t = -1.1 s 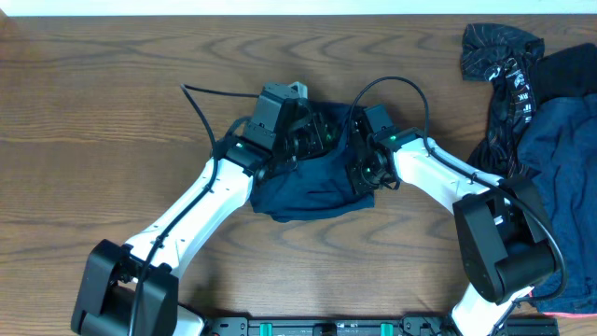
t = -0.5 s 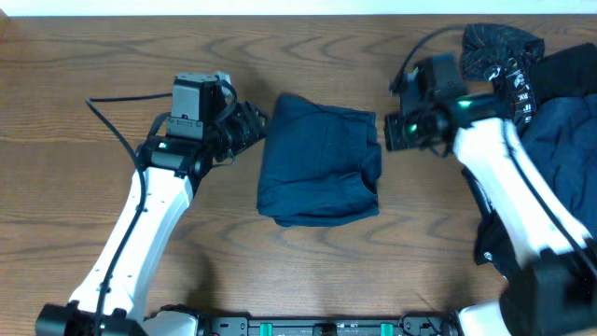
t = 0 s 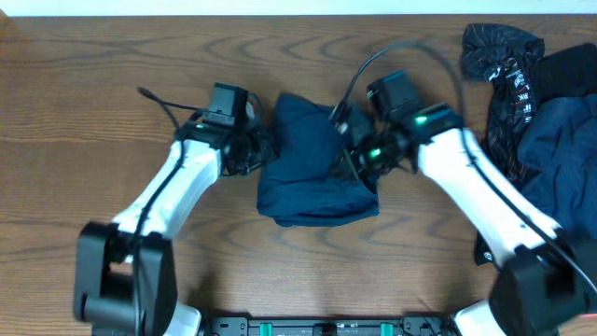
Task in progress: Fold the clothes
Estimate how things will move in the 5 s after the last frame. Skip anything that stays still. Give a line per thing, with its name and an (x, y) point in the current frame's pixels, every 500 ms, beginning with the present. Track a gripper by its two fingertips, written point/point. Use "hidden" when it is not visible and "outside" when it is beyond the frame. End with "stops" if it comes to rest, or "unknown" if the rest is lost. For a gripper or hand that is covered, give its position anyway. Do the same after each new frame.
folded navy blue garment: (319, 162) (310, 177) (304, 178) (298, 178) (299, 178) (265, 158) (201, 132) (168, 138) (135, 145) (115, 149) (115, 150)
robot's left gripper: (261, 160)/(278, 152) (257, 211)/(273, 204) (268, 230)/(286, 225) (216, 144)/(258, 134) (238, 154)/(273, 161) (254, 163)/(255, 163) (105, 153)/(106, 152) (88, 179)/(94, 158) (87, 188)/(101, 143) (185, 173)/(228, 157) (145, 185)/(201, 180)
robot's right gripper: (330, 176)/(330, 176) (359, 217)/(359, 217) (375, 153)/(375, 153) (384, 131)/(387, 130) (386, 138)/(390, 138) (387, 142)/(391, 141) (388, 147)/(393, 147) (389, 148)/(393, 148) (390, 144)/(396, 144) (402, 122)/(426, 124) (451, 130)/(502, 138)

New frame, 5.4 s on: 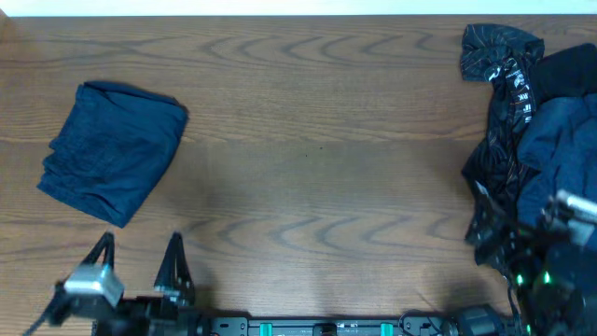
robot's left gripper: (112, 234)/(176, 233) (122, 248)/(183, 246) (136, 270)/(193, 266) (136, 270)/(193, 266) (136, 270)/(193, 266) (136, 270)/(193, 266) (136, 270)/(193, 266) (154, 210)/(205, 206) (162, 191)/(211, 189) stops
robot's right gripper: (482, 199)/(537, 219) (480, 233)/(537, 255) (483, 227)/(539, 250) (460, 190)/(515, 196) (443, 185)/(492, 188) stops

